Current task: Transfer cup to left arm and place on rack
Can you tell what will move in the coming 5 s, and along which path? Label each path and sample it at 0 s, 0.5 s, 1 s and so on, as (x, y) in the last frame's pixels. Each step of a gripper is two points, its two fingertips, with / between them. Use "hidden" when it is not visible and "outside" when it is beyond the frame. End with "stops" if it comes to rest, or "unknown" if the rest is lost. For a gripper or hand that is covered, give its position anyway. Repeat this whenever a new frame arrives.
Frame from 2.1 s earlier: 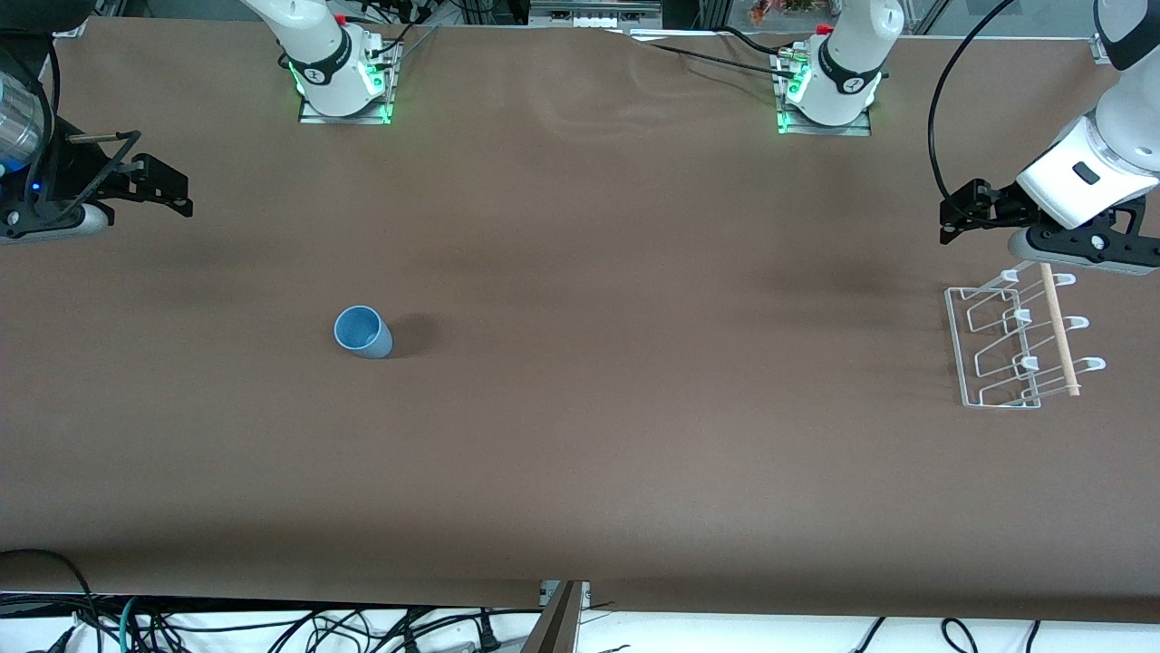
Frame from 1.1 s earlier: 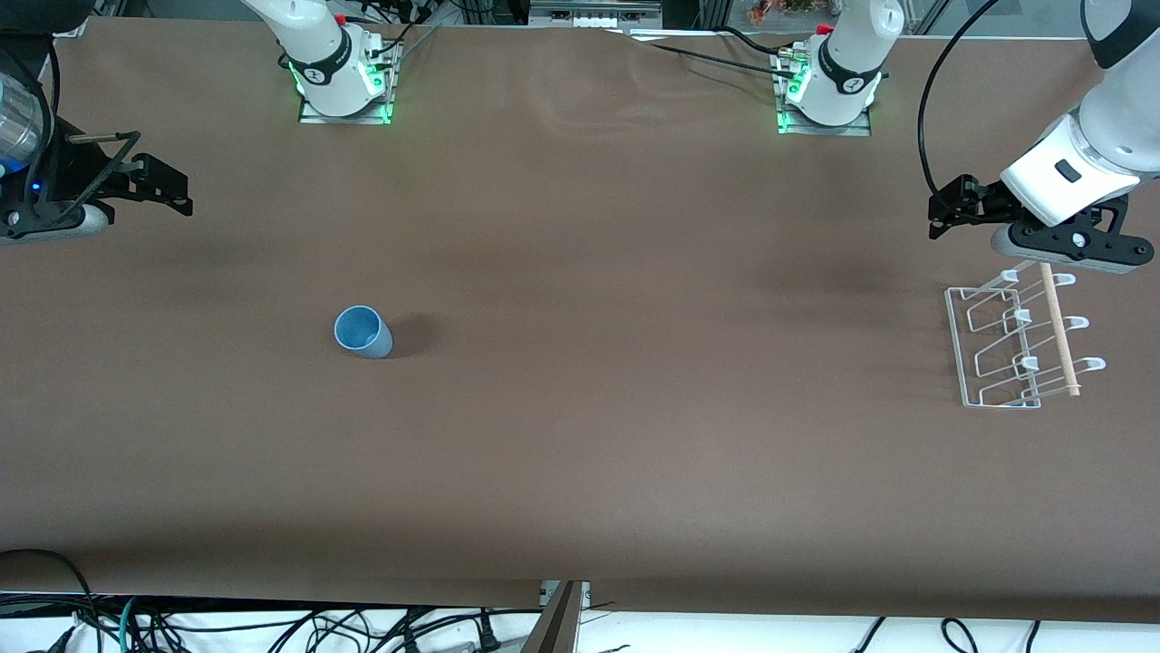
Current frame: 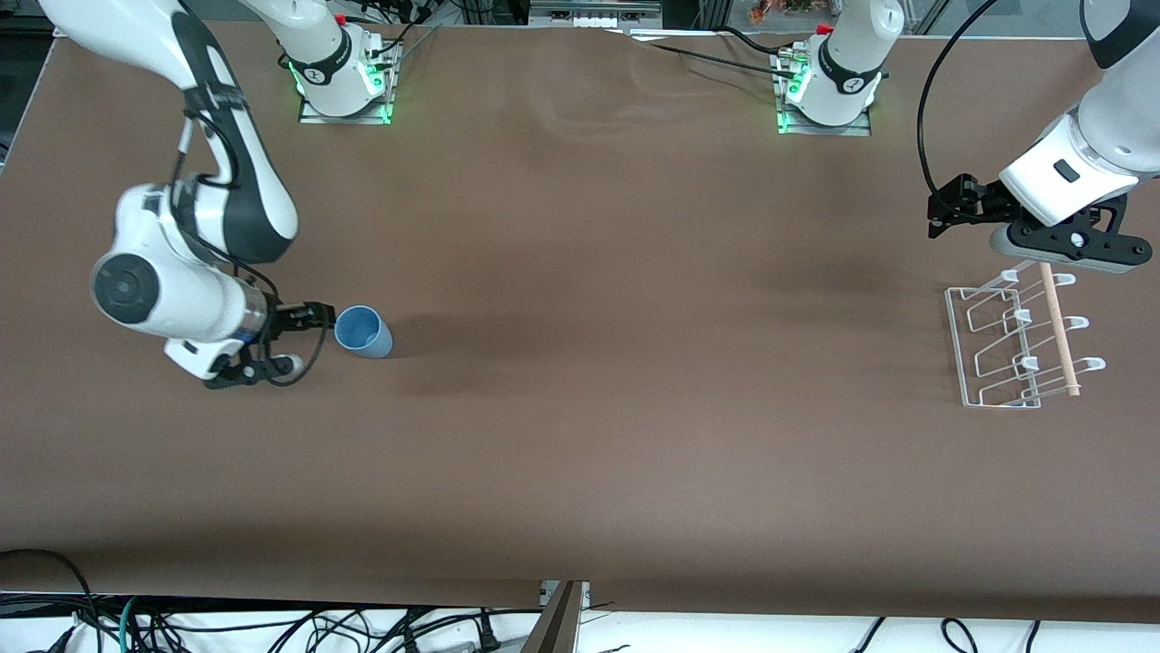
blue plastic cup: (362, 332) (362, 332) (364, 332) (391, 338) (418, 345) (455, 345) (557, 305) (635, 274) (648, 262) (656, 254) (661, 256)
robot's left gripper: (932, 231)/(1004, 244) (932, 231)/(1004, 244) (931, 227)/(1002, 239) (931, 226)/(1002, 239) (931, 226)/(1002, 239) (902, 220)/(972, 236) (811, 207)/(872, 237) (776, 207)/(812, 264) (712, 225)/(729, 290) (681, 232)/(687, 299) (664, 238)/(664, 290)
robot's right gripper: (275, 333)/(327, 323) (305, 337)/(353, 327) (324, 336)/(357, 329) (353, 331)/(356, 331) (355, 347)/(358, 347) (440, 340)/(442, 341) (585, 288)/(587, 290) (621, 263)/(623, 265) (633, 252)/(635, 254) (647, 242)/(649, 244) (651, 245)/(653, 247)

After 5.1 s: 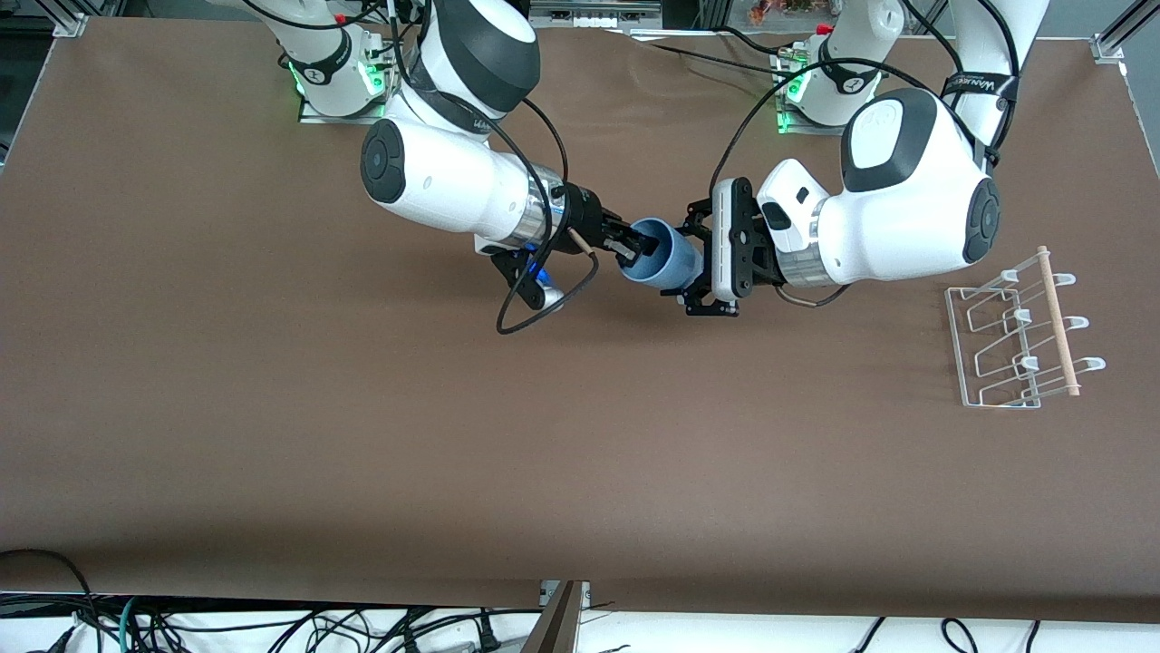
blue plastic cup: (662, 256) (678, 254) (695, 253) (752, 253) (827, 248) hidden hidden (1018, 251) (1040, 274) (1047, 278) (1053, 282)
robot's left gripper: (664, 238)/(664, 290) (664, 238)/(663, 290) (690, 232)/(688, 284) (766, 232)/(766, 281) (838, 221)/(847, 268) (892, 192)/(910, 238) (960, 204)/(986, 247) (1017, 233)/(1041, 276) (1039, 256)/(1056, 296) (1063, 265)/(1079, 303) (1059, 269)/(1075, 303)
robot's right gripper: (651, 245)/(653, 247) (634, 250)/(652, 266) (504, 246)/(543, 277) (271, 258)/(307, 283) (197, 266)/(240, 291) (172, 233)/(233, 246) (138, 207)/(203, 213) (143, 212)/(209, 217) (140, 221)/(208, 221) (125, 200)/(195, 198) (128, 208)/(197, 207)

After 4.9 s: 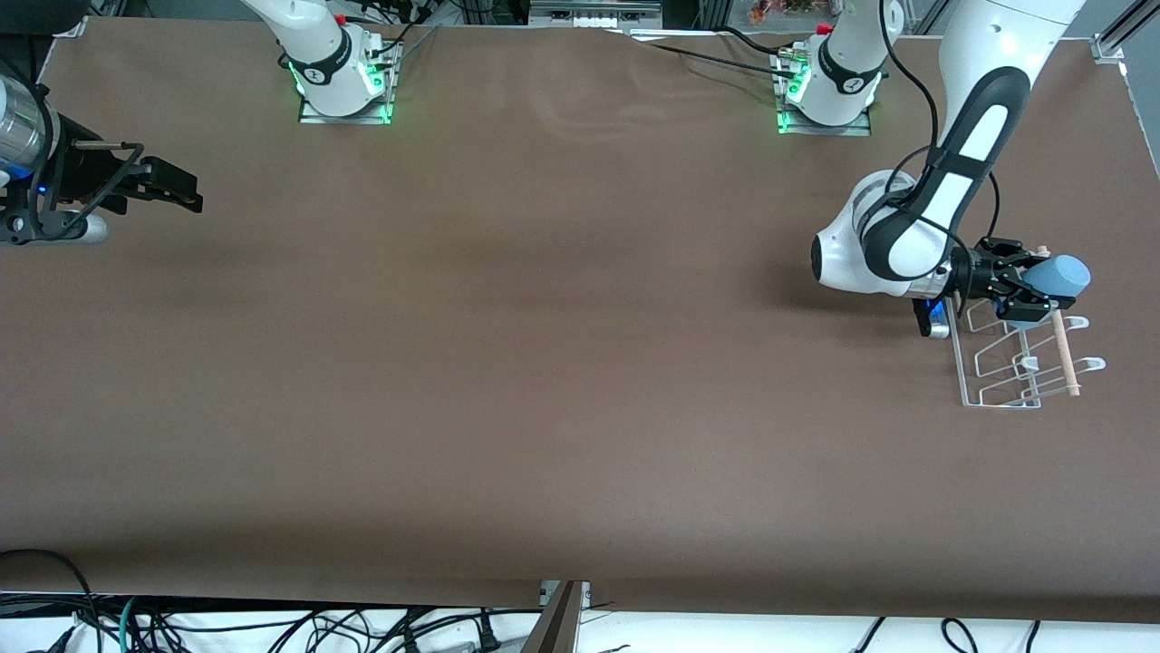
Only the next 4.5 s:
blue plastic cup: (1053, 281) (1051, 287) (1038, 298) (1010, 325) (993, 328) hidden hidden hidden hidden (993, 328)
robot's left gripper: (1056, 267)/(1073, 301) (1056, 273)/(1071, 306) (1050, 280)/(1063, 313) (1046, 278)/(1063, 318) (1056, 279)/(1085, 317) (1015, 270)/(1074, 295) (951, 279)/(1018, 292) (954, 298)/(1031, 312) (950, 320)/(1021, 330) (947, 298)/(1022, 304)
robot's right gripper: (128, 207)/(197, 206) (127, 209)/(196, 208) (131, 220)/(201, 218) (132, 231)/(200, 230) stops

